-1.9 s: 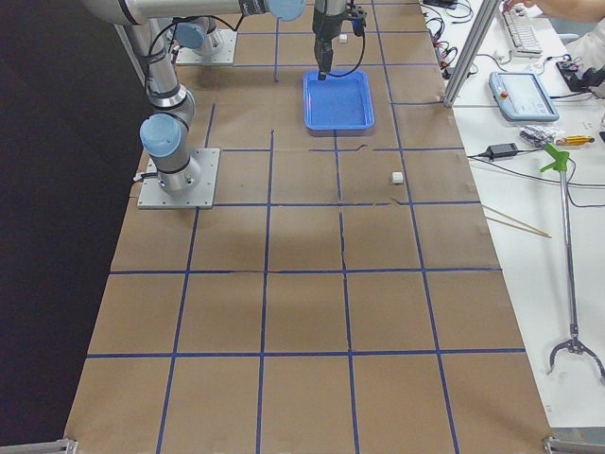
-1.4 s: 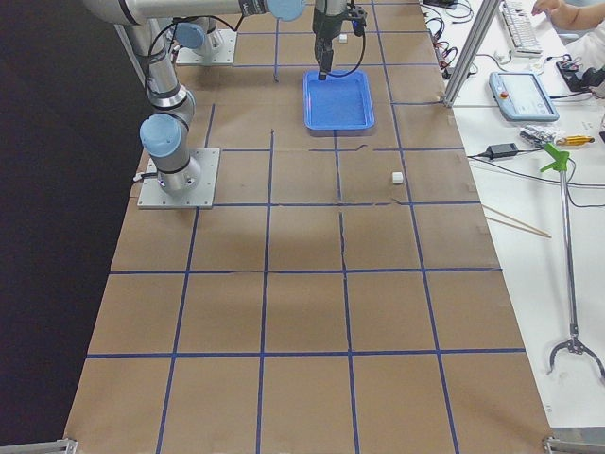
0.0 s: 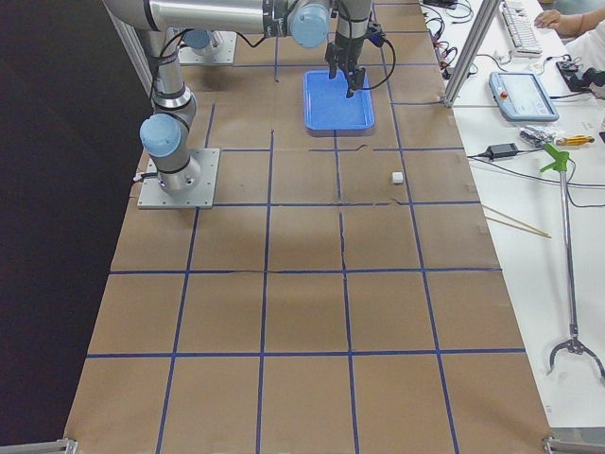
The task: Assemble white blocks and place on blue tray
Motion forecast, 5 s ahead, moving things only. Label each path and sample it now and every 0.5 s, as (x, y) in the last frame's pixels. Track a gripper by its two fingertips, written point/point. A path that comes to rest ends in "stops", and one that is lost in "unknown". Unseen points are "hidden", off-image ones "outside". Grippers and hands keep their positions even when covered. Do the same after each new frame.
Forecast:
white block: hidden hidden hidden (343, 39) (345, 36) (346, 32) (346, 41) (342, 62) (334, 79) (329, 92) (328, 97)
robot's left gripper: (331, 4)/(333, 17) (340, 14)/(339, 26) (344, 24)/(342, 36) (343, 31)/(341, 43) (341, 36)/(340, 45) (342, 35)/(342, 40) (347, 37)/(345, 41) (340, 66)/(335, 71) (334, 85)/(326, 87) (332, 95)/(324, 96) (332, 98)/(323, 99)
robot's right gripper: (332, 79)/(348, 97) (342, 110)/(370, 118) (358, 136)/(386, 135) (370, 157)/(397, 155) (382, 168)/(407, 166) (379, 174)/(403, 174) (380, 180)/(404, 179) (382, 179)/(405, 178) (388, 179)/(399, 178) (396, 177)/(405, 176) (399, 165)/(409, 164)

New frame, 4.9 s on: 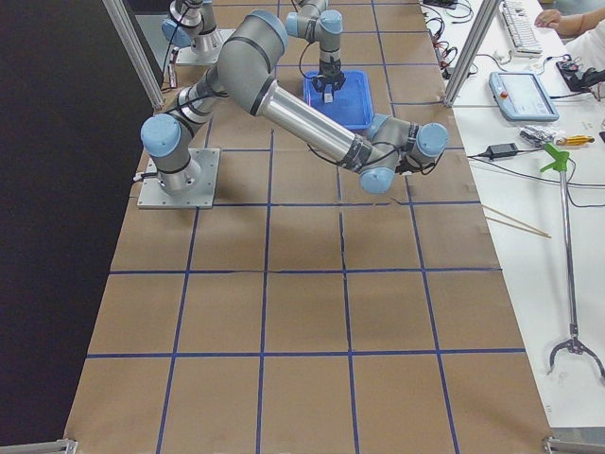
white block: (404, 172) (395, 153) (372, 133) (349, 113) (337, 104) (335, 104) (333, 104) stops
robot's left gripper: (332, 98)/(323, 99) (339, 88)/(318, 90) (335, 45)/(313, 48) (326, 19)/(304, 22) (321, 6)/(304, 15) outside/(312, 1) outside stops
robot's right gripper: (401, 169)/(411, 168) (389, 154)/(399, 154) (361, 140)/(371, 140) (339, 115)/(348, 114) (331, 99)/(340, 99) (332, 102)/(340, 102) (329, 106)/(337, 106) stops

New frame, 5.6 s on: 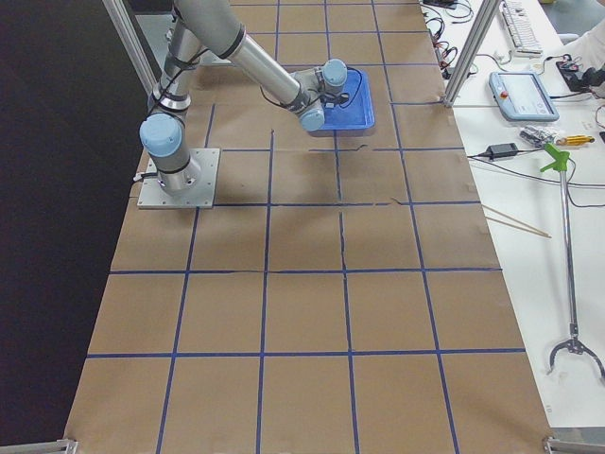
robot's right gripper: (325, 104)/(333, 104) (325, 104)/(333, 104) (324, 103)/(332, 103) (323, 102)/(331, 102) (323, 103)/(331, 103) (324, 104)/(332, 104) (321, 103)/(336, 104) (319, 101)/(340, 103) (319, 97)/(340, 101) (324, 86)/(344, 95) (332, 89)/(344, 105)

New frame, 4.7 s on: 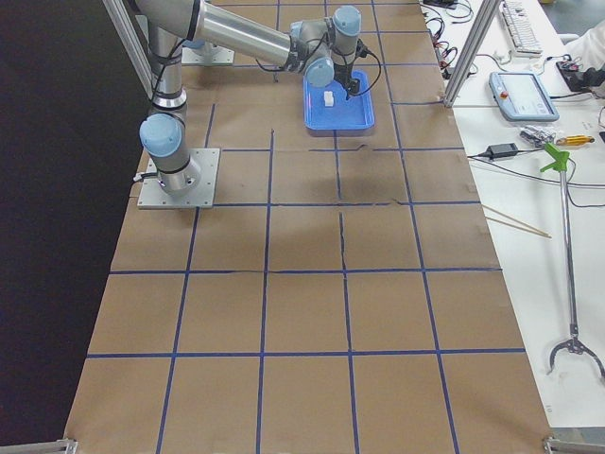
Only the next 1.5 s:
robot's right gripper: (328, 86)/(347, 99) (329, 85)/(337, 104) (321, 69)/(322, 88) (319, 66)/(319, 85)

